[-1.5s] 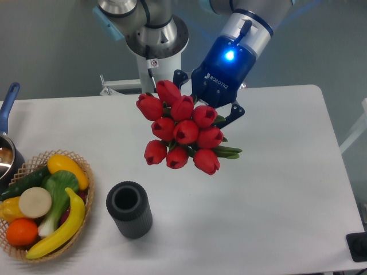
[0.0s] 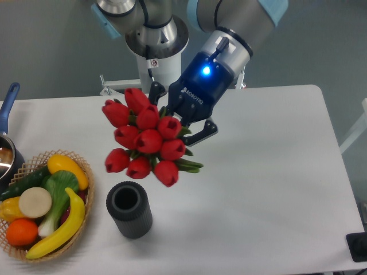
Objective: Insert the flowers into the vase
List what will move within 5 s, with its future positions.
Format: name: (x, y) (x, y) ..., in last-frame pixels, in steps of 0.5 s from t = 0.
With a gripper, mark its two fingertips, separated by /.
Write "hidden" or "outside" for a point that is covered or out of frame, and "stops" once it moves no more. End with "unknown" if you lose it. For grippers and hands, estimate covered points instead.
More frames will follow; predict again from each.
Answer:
red tulip bouquet: (148, 142) (129, 147) (111, 151) (99, 158) (93, 166) (94, 171) (99, 176) (106, 181) (113, 190) (116, 194) (120, 196)
gripper: (154, 159)/(138, 146) (115, 161)/(103, 145) (114, 176)/(103, 159) (102, 185)/(93, 168) (95, 189)/(87, 172) (97, 193)/(89, 176) (98, 192)/(91, 176) (107, 196)/(99, 180) (113, 204)/(105, 189) (116, 207)/(108, 192) (121, 209)/(113, 193)

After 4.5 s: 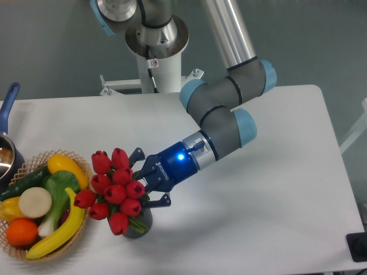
red tulip bouquet: (116, 194) (120, 196) (120, 196) (121, 195) (126, 191) (127, 192) (126, 190) (122, 181) (119, 176) (116, 171) (113, 167)
dark gray ribbed vase: (130, 210) (130, 210) (130, 210) (131, 210) (133, 212) (134, 212) (134, 212) (134, 212) (133, 208) (132, 203) (131, 198)
gripper: (116, 207)/(108, 192) (121, 209)/(113, 193) (121, 210)/(113, 194) (125, 213)/(113, 189) (132, 216)/(114, 183) (137, 216)/(118, 181) (150, 213)/(129, 182) (147, 201)/(127, 172) (170, 189)/(147, 163) (234, 157)/(205, 137) (249, 140)/(224, 118)

